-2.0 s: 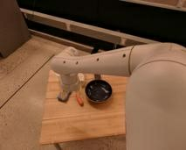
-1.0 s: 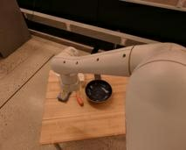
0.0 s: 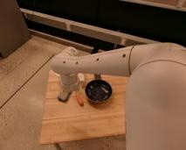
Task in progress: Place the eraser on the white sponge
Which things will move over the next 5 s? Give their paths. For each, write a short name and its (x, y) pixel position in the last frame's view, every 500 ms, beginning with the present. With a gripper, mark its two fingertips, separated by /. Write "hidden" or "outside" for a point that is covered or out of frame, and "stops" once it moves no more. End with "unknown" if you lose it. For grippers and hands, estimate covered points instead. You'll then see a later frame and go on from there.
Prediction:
robot's right gripper: (64, 99)/(83, 97) (66, 95)/(84, 90) (59, 89)/(76, 81) (50, 92)/(67, 80) (59, 88)/(74, 77) (73, 72)/(90, 67) (79, 68)/(95, 69) (84, 67)/(100, 67) (82, 65)/(98, 61) (91, 63)/(106, 60) (95, 66)/(109, 66)

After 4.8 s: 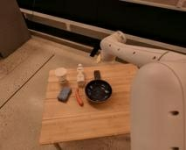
black rectangular eraser: (97, 75) (97, 75) (97, 75) (97, 75) (97, 75) (97, 75) (97, 75) (96, 76) (98, 75) (99, 64) (89, 69)
robot's right gripper: (97, 64)/(111, 63) (90, 68)/(104, 69) (90, 69)/(103, 69) (89, 67)/(102, 66) (89, 68)/(102, 67) (91, 73)/(104, 73) (92, 77)/(104, 76) (94, 78)/(100, 77) (99, 72)/(100, 72) (99, 60)/(100, 60) (80, 60)/(81, 59)

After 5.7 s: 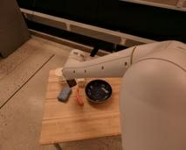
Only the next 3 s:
black rectangular eraser: (71, 82) (64, 89) (63, 92) (65, 92) stops
robot's right gripper: (68, 78)/(69, 77) (59, 87)/(60, 86) (59, 88)/(60, 88) (61, 89)/(62, 88) (61, 91)/(65, 88) (57, 95)/(69, 85) (56, 95)/(69, 85)

